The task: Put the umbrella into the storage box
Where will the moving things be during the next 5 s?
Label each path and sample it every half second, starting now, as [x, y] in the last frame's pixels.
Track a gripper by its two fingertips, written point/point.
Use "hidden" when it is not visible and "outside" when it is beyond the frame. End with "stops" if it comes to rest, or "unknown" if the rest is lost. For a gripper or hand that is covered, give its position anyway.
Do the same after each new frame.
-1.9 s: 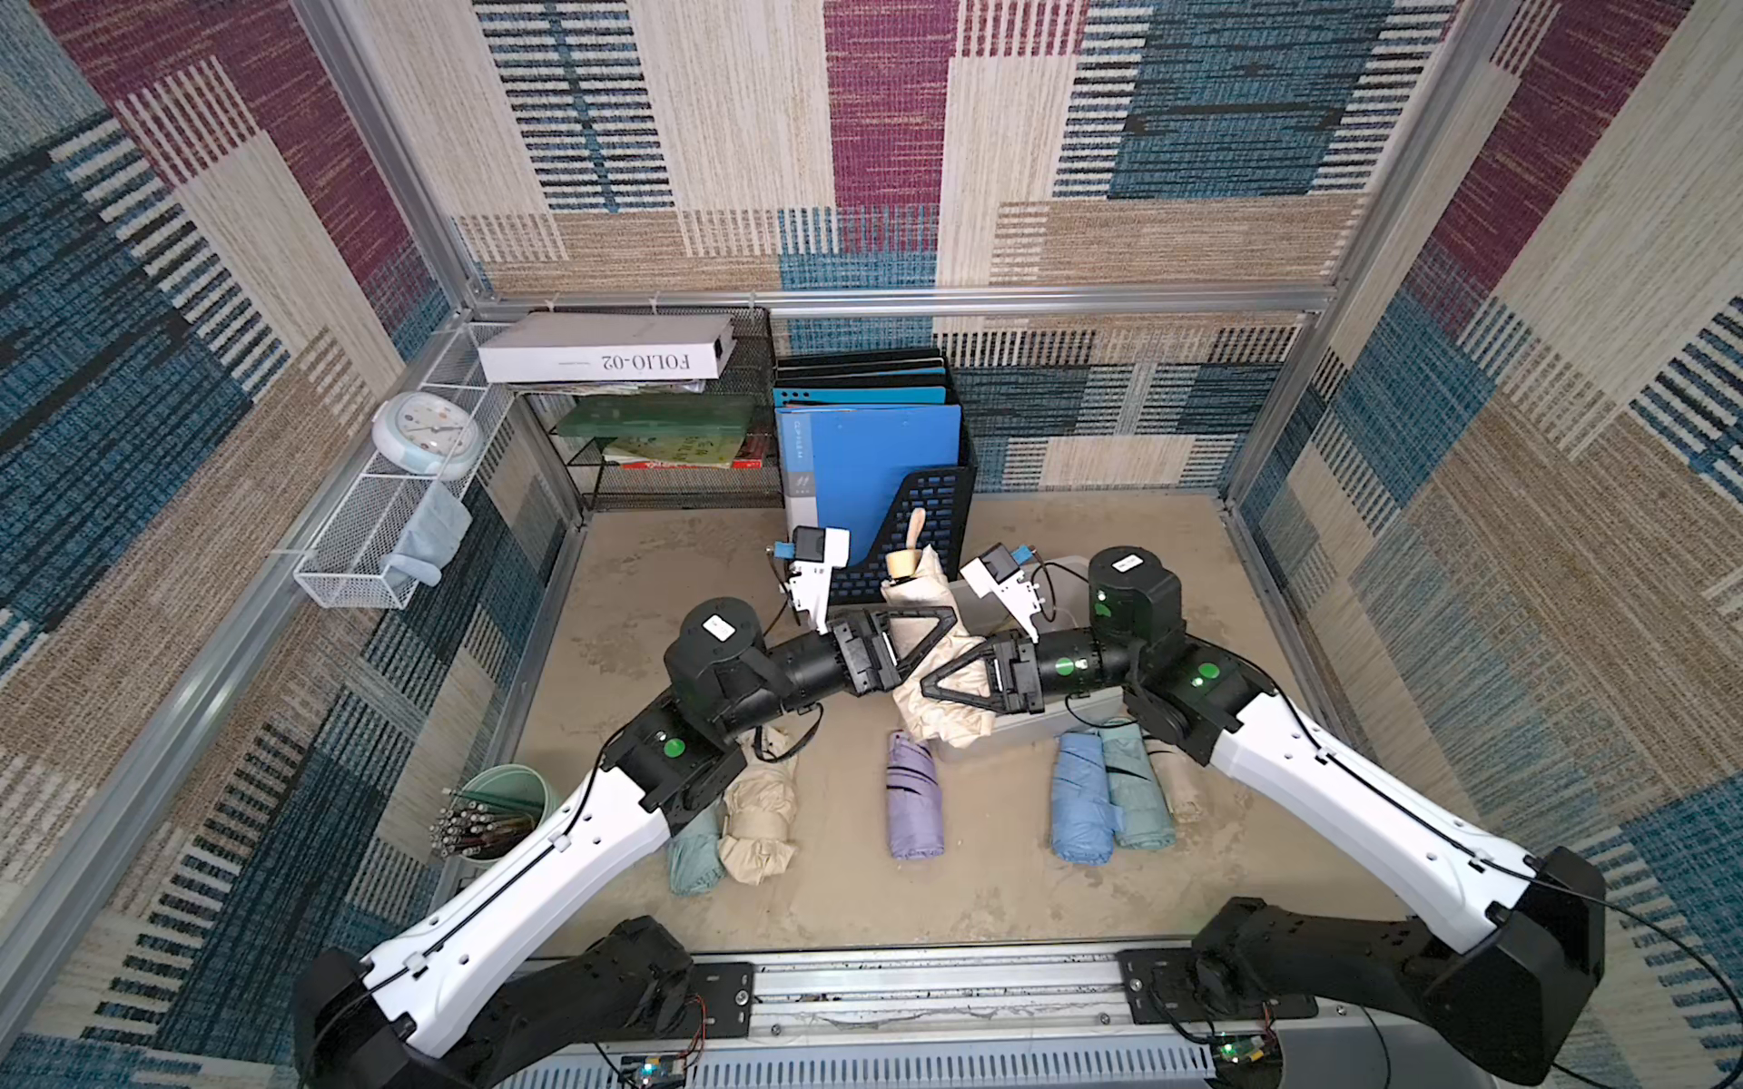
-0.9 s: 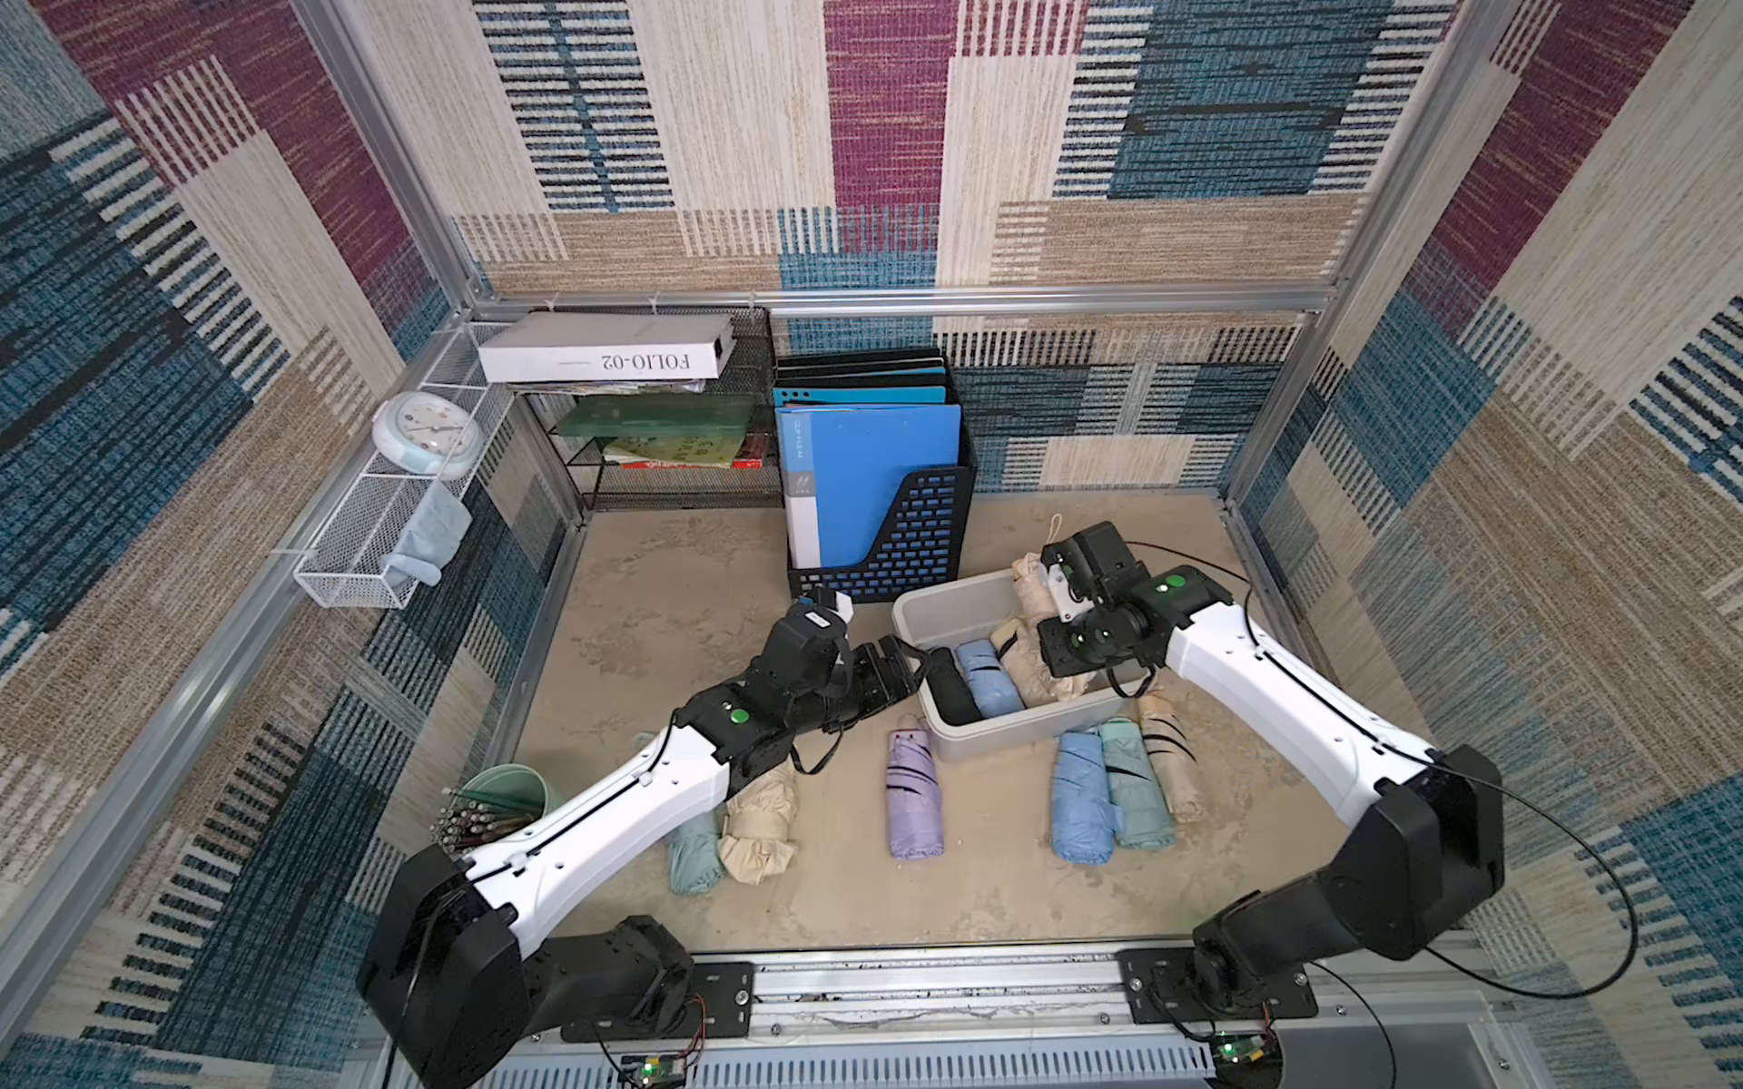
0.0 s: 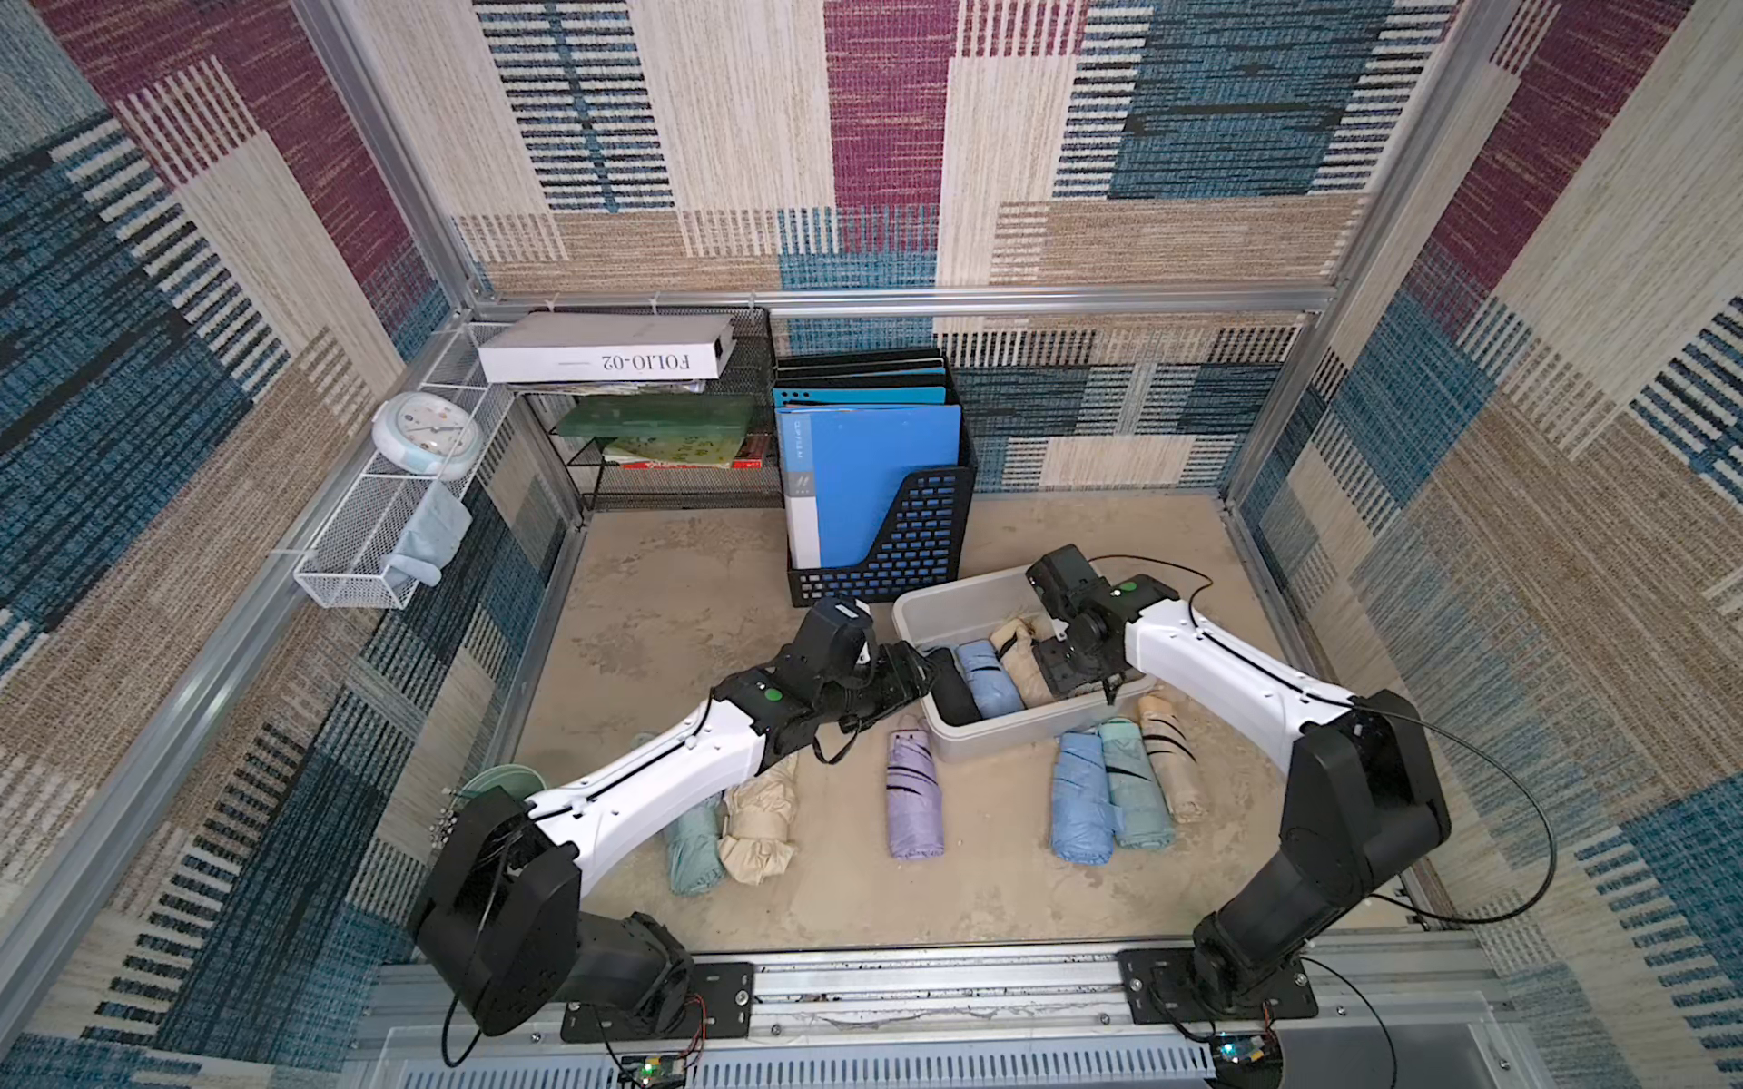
cream folded umbrella: [760, 809] [760, 809] [760, 809] [760, 809] [760, 809] [760, 809] [760, 809] [758, 810] [775, 785] [827, 719] [878, 661]
robot's left gripper: [901, 694]/[939, 672] [889, 689]/[926, 667] [869, 687]/[905, 665] [854, 686]/[889, 665] [824, 697]/[863, 672] [754, 738]/[818, 715] [737, 754]/[812, 746] [739, 770]/[797, 771] [746, 770]/[777, 769] [798, 703]/[825, 697] [878, 619]/[896, 620]
robot's right gripper: [1058, 674]/[1106, 654] [1069, 667]/[1091, 659] [1060, 641]/[1102, 629] [1073, 658]/[1091, 651] [1074, 672]/[1084, 668] [1048, 644]/[1093, 636] [1027, 643]/[1078, 641] [1023, 651]/[1072, 652] [1020, 645]/[1068, 646] [977, 634]/[1018, 629] [944, 670]/[953, 642]

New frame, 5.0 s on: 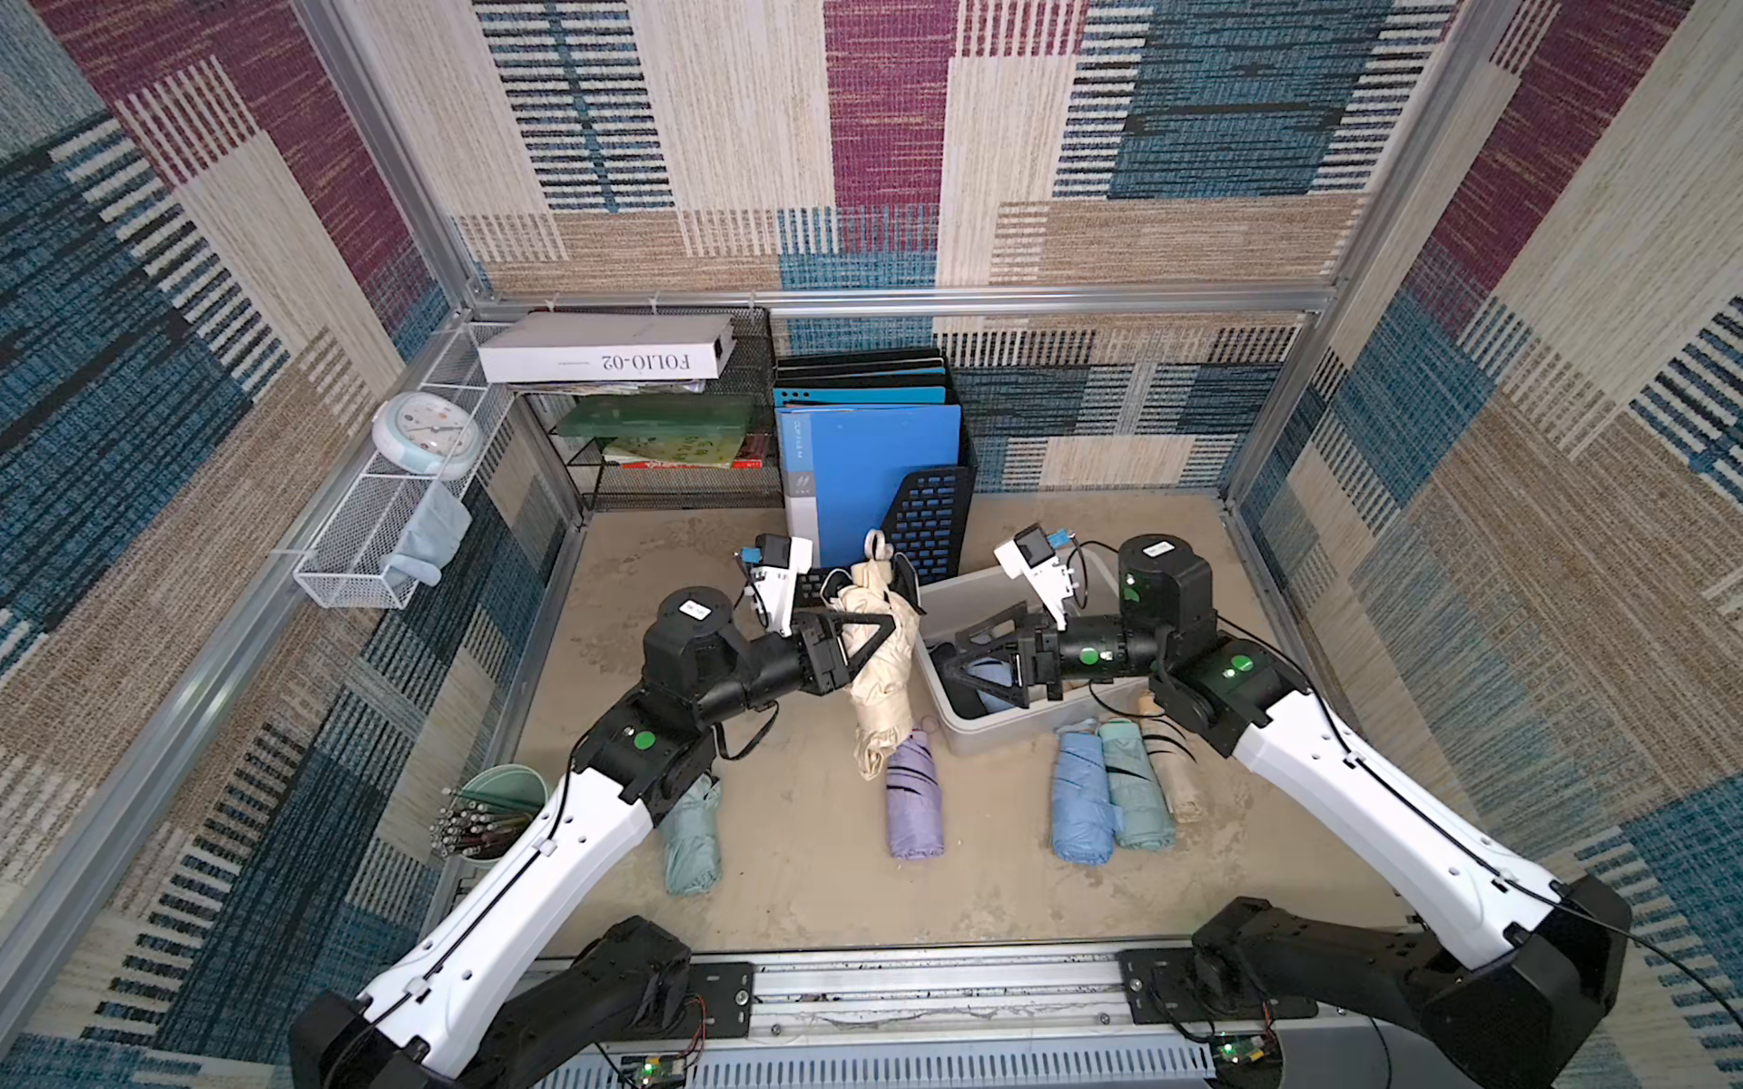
cream folded umbrella: [877, 662] [898, 650] [919, 638] [919, 626] [979, 609] [990, 626] [978, 647] [970, 669] stops
robot's left gripper: [874, 622]/[893, 623] [909, 596]/[919, 605] [922, 592]/[933, 602] [896, 591]/[935, 609] [855, 641]/[904, 641] [891, 686]/[934, 671] [915, 694]/[945, 680] [931, 686]/[949, 678] [931, 684]/[945, 677] [931, 683]/[945, 677] [849, 684]/[900, 667]
robot's right gripper: [944, 666]/[956, 640] [921, 676]/[917, 640] [909, 649]/[904, 626] [907, 631]/[909, 623] [971, 608]/[981, 604] [983, 622]/[998, 619] [969, 658]/[984, 655] [963, 688]/[980, 686] [981, 664]/[1006, 664] [968, 682]/[990, 684] [985, 644]/[1028, 641]

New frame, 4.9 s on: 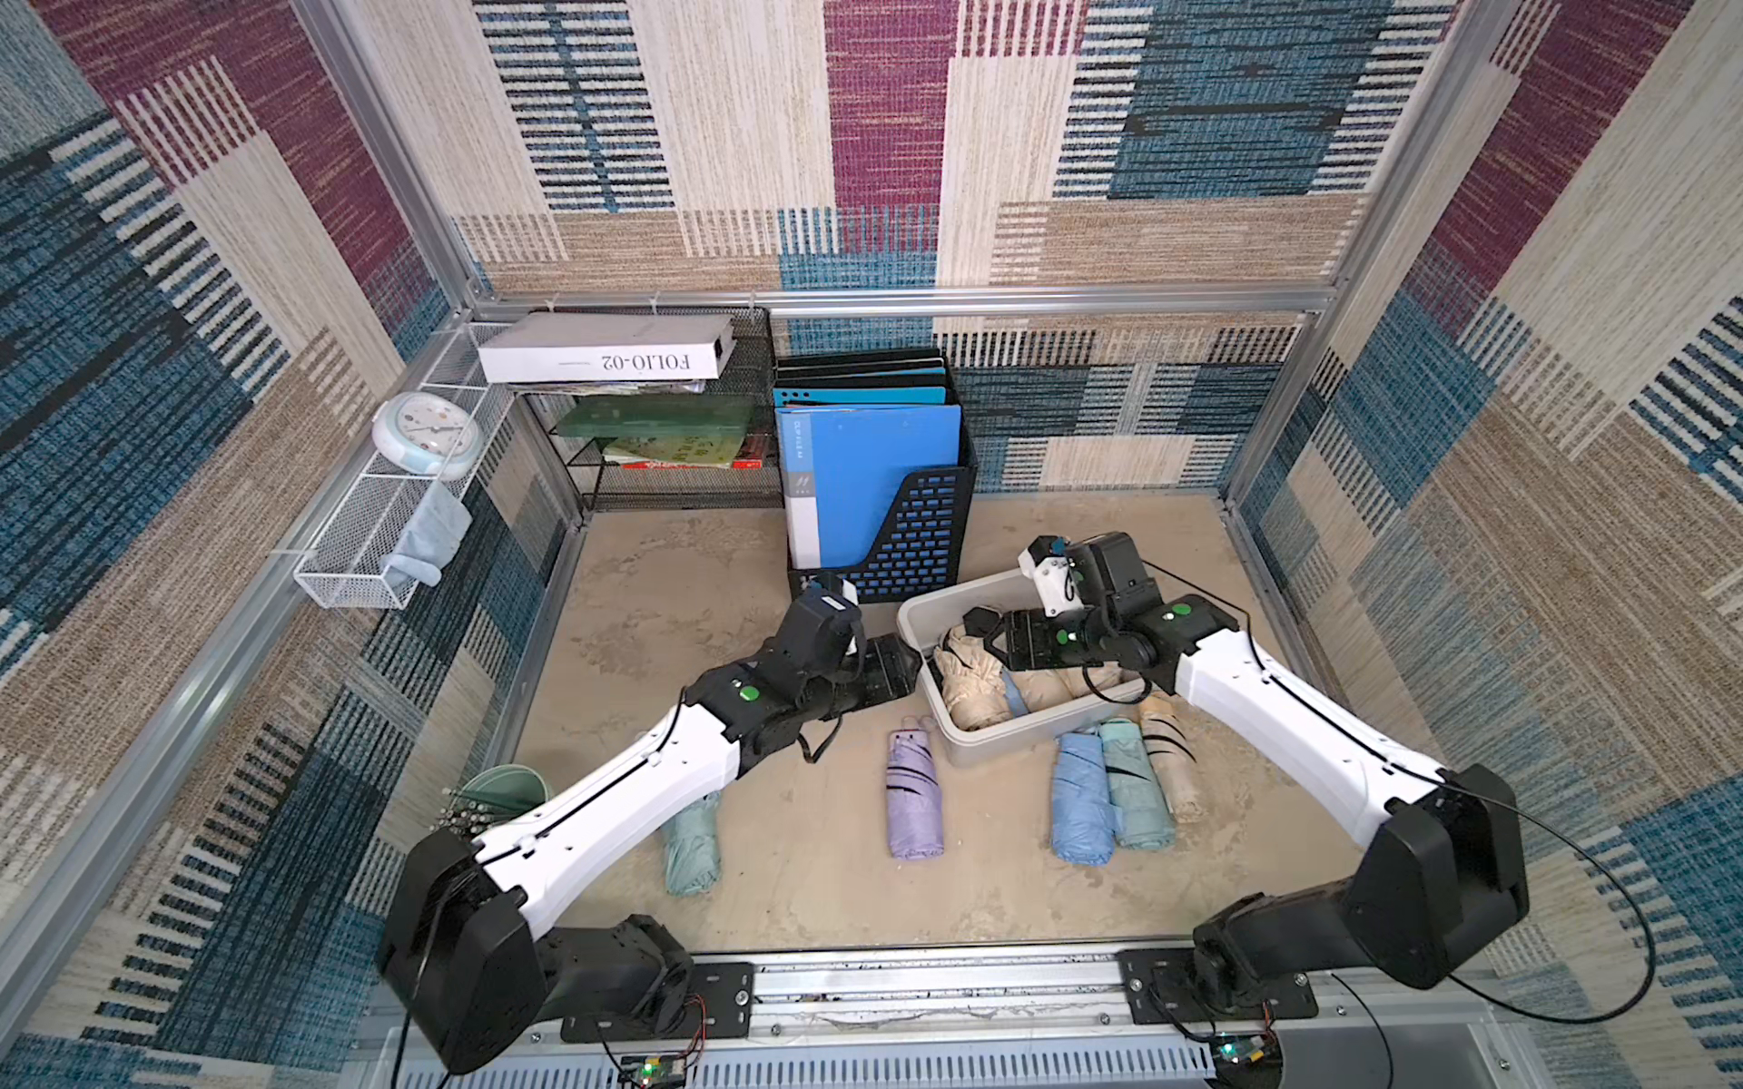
mint green folded umbrella: [692, 830] [692, 830] [692, 830] [692, 830] [705, 822] [758, 743] [834, 678] [859, 662] [868, 656] [876, 651] [923, 629]
robot's left gripper: [871, 675]/[919, 660] [698, 765]/[769, 744] [644, 807]/[720, 790] [657, 821]/[720, 802] [683, 815]/[720, 801] [741, 731]/[770, 712] [834, 652]/[853, 639] [853, 640]/[876, 626] [853, 641]/[878, 623] [849, 648]/[878, 621] [835, 638]/[884, 592]
robot's right gripper: [985, 643]/[1027, 640] [953, 667]/[994, 662] [959, 672]/[1001, 665] [961, 671]/[1002, 665] [967, 670]/[1008, 663] [925, 686]/[964, 669] [870, 700]/[908, 665] [860, 682]/[912, 649] [845, 693]/[889, 667] [857, 683]/[873, 675] [903, 669]/[918, 665]

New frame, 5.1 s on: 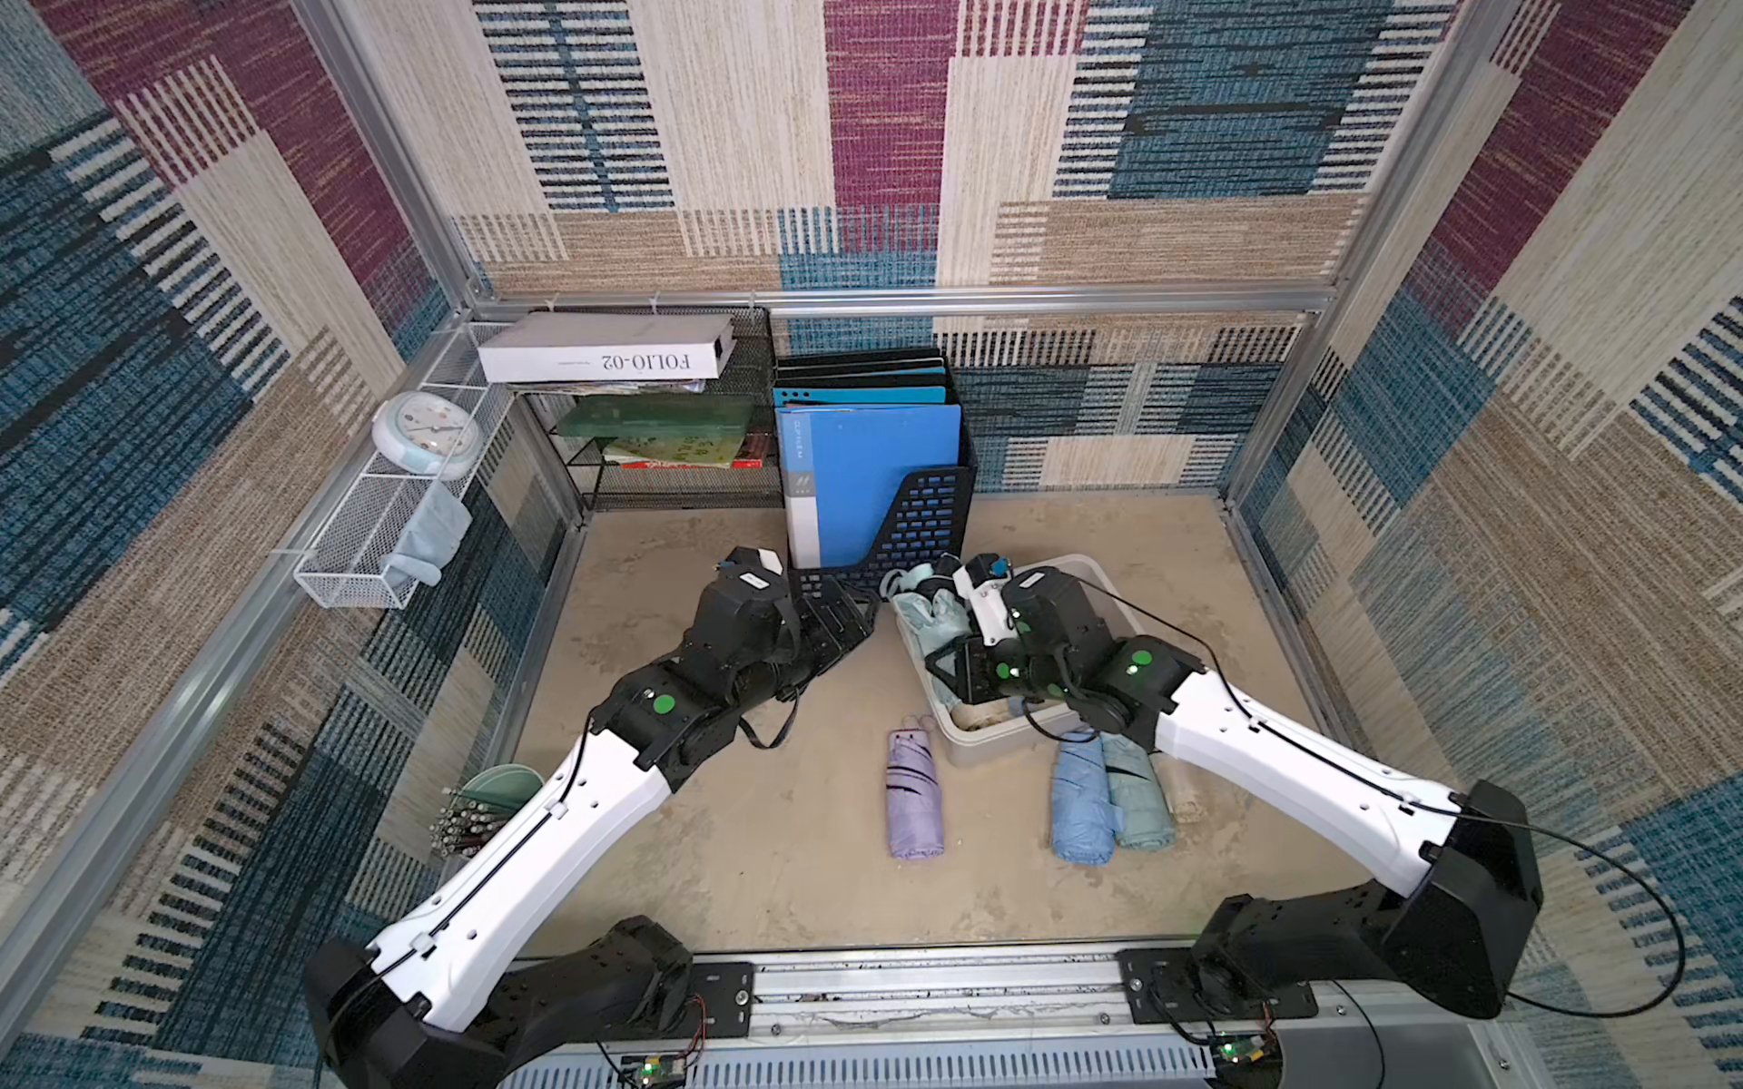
mint green folded umbrella: [934, 623] [1038, 629] [1028, 642] [1020, 654] stops
purple folded umbrella: [912, 792] [912, 792] [912, 792] [912, 792] [912, 792] [912, 792] [912, 792] [912, 792] [912, 792] [880, 777] [886, 722]
robot's left gripper: [829, 644]/[878, 600] [885, 690]/[932, 659] [915, 692]/[947, 673] [922, 688]/[948, 674] [923, 687]/[947, 674] [896, 668]/[947, 645] [854, 760]/[912, 737] [884, 789]/[935, 775] [898, 778]/[923, 771] [858, 764]/[879, 757] [856, 707]/[871, 700]
robot's right gripper: [930, 660]/[945, 658] [1029, 659]/[1044, 659] [1008, 670]/[1022, 670] [1001, 664]/[1044, 661] [1024, 663]/[1044, 661] [1014, 643]/[1058, 640] [1014, 651]/[1059, 650] [1013, 662]/[1057, 662] [1010, 662]/[1053, 662] [979, 681]/[1018, 675] [939, 711]/[972, 697]

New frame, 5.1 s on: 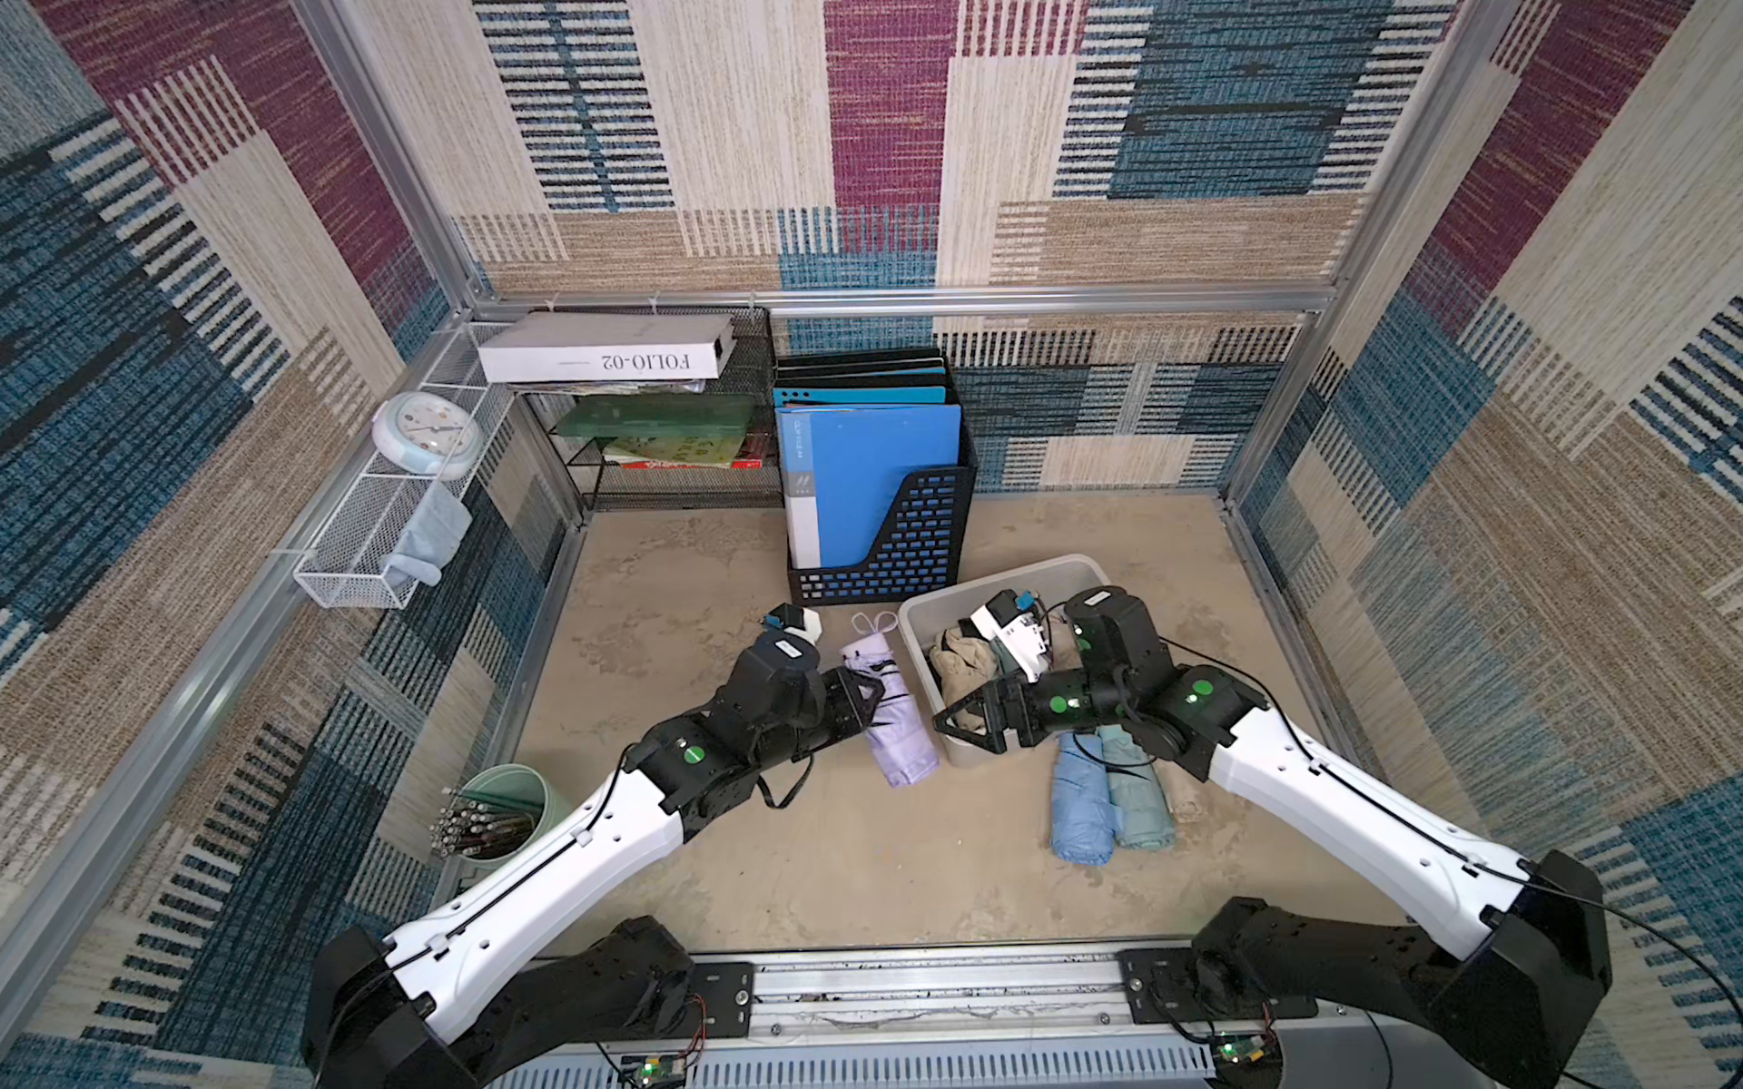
beige folded umbrella: hidden hidden hidden hidden [1080, 648] [1085, 648] [1087, 648] [1091, 654] hidden hidden [1045, 658]
cream folded umbrella: [967, 675] hidden hidden hidden [967, 675] [969, 675] [970, 673] [965, 672] [971, 686] [950, 677] [920, 668]
mint green folded umbrella: [1016, 659] hidden hidden hidden [1016, 659] [1018, 659] [1019, 659] [1016, 661] [1025, 688] [1001, 674] [970, 657]
purple folded umbrella: [888, 711] [934, 688] [946, 674] [1005, 642] [1067, 616] [1063, 636] [1062, 644] [1060, 650] [1073, 686] [1049, 672] [1015, 650]
light blue folded umbrella: [1081, 795] [1081, 795] [1081, 795] [1081, 795] [1081, 795] [1081, 795] [1081, 799] [1081, 805] [1090, 852] [1062, 880] [1035, 896]
mint green folded umbrella: [1133, 784] [1133, 784] [1133, 784] [1133, 784] [1133, 784] [1133, 784] [1133, 784] [1133, 788] [1155, 844] [1160, 866] [1160, 874]
white plastic storage box: [1024, 656] [1024, 656] [1024, 656] [1024, 656] [1026, 656] [1033, 656] [1035, 656] [1035, 658] [1039, 685] [1012, 674] [978, 659]
robot's left gripper: [869, 695]/[884, 688] [918, 668]/[928, 664] [915, 659]/[946, 649] [877, 672]/[921, 649] [904, 681]/[945, 658] [918, 683]/[943, 670] [925, 672]/[939, 666] [919, 667]/[931, 662] [909, 668]/[933, 658] [927, 661]/[936, 658] [865, 661]/[873, 658]
robot's right gripper: [935, 721]/[966, 705] [926, 720]/[943, 709] [924, 708]/[930, 704] [1006, 646]/[1022, 643] [1062, 642]/[1082, 636] [1052, 673]/[1085, 662] [1062, 659]/[1088, 653] [1047, 638]/[1091, 633] [1038, 712]/[1090, 721] [1039, 718]/[1099, 731] [1031, 701]/[1089, 700]

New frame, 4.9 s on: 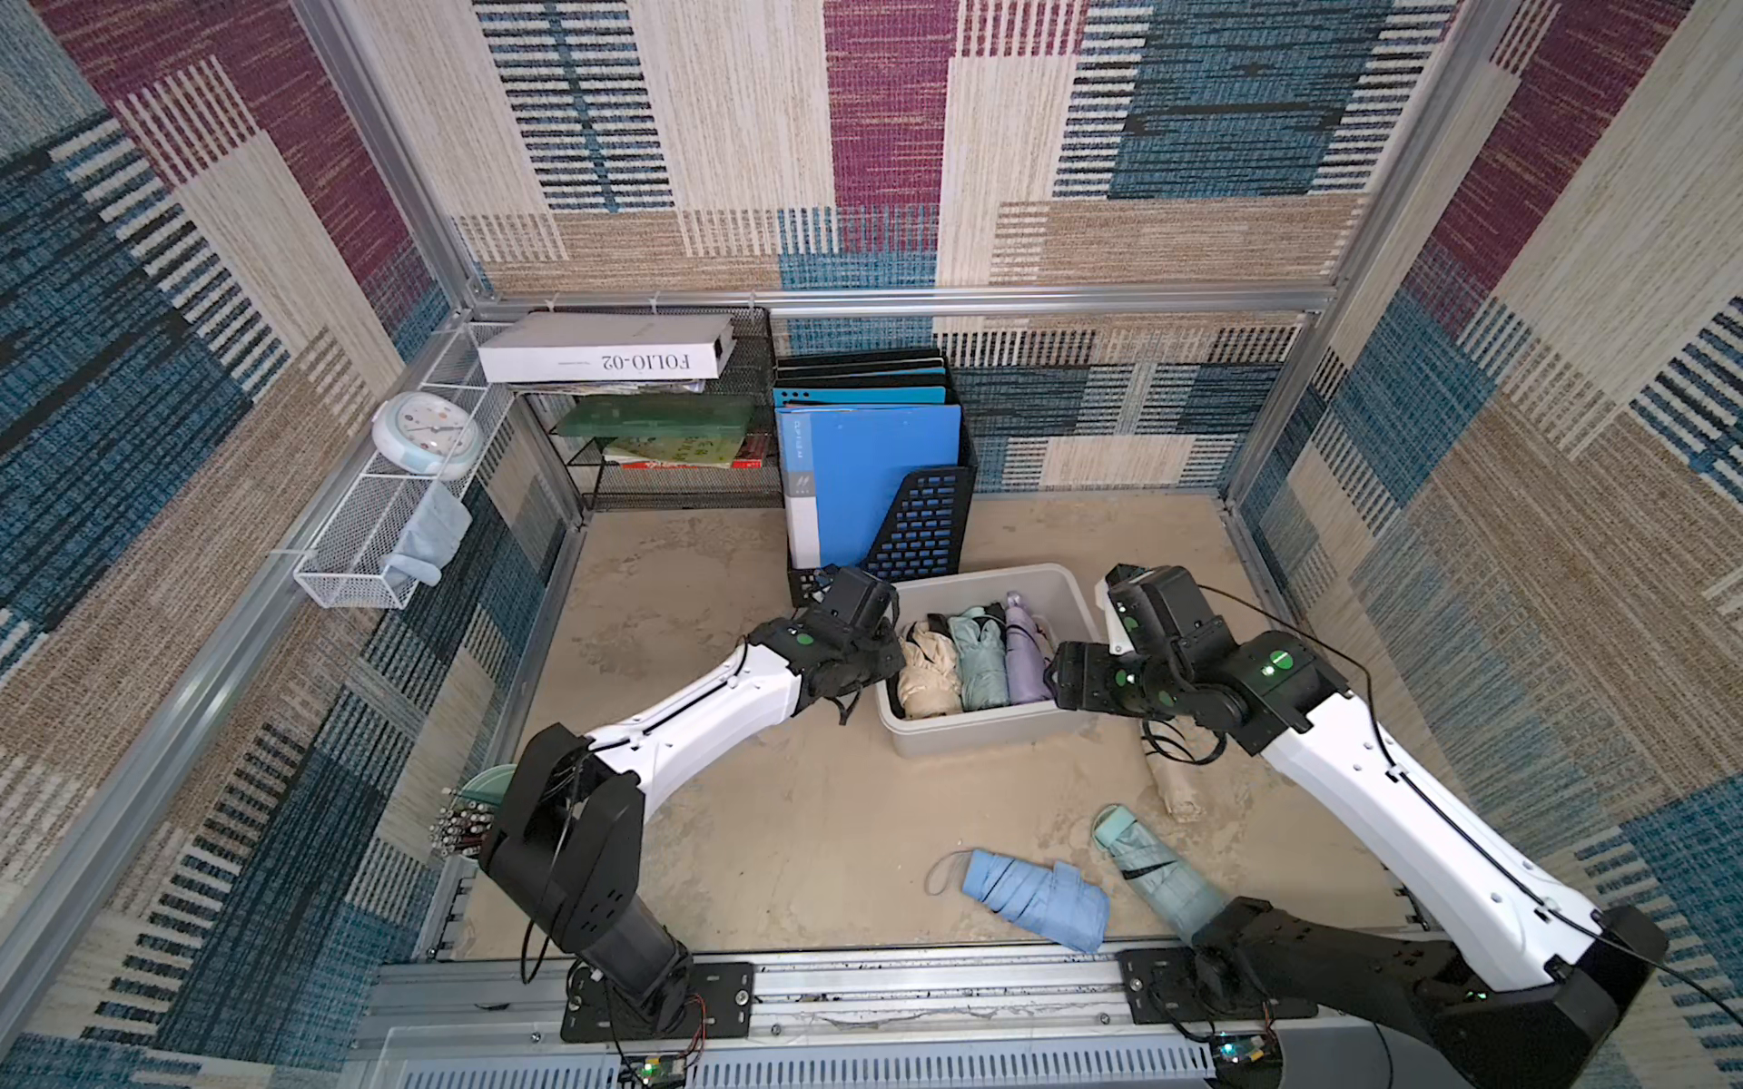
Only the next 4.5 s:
beige folded umbrella: [1054, 662] [1021, 649] stops
cream folded umbrella: [929, 667] [895, 672] stops
purple folded umbrella: [1024, 651] [991, 648] stops
light blue folded umbrella: [1035, 896] [1035, 896] [1035, 896] [1036, 903] [1029, 908] [1003, 902] [977, 897] [966, 897] [950, 865] [925, 801]
robot's left gripper: [878, 659]/[886, 655] [838, 671]/[853, 663] [808, 676]/[857, 646] [796, 679]/[845, 647] [789, 679]/[836, 646] [784, 682]/[831, 647] [784, 686]/[830, 652] [782, 688]/[827, 653] stops
robot's right gripper: [1046, 677]/[1107, 684] [1002, 819]/[1051, 791] [993, 898]/[1040, 858] [993, 919]/[1037, 871] [992, 909]/[1027, 872] [935, 898]/[981, 847] [963, 927]/[1004, 869] [964, 924]/[993, 879] [959, 914]/[977, 883] [910, 869]/[926, 835]

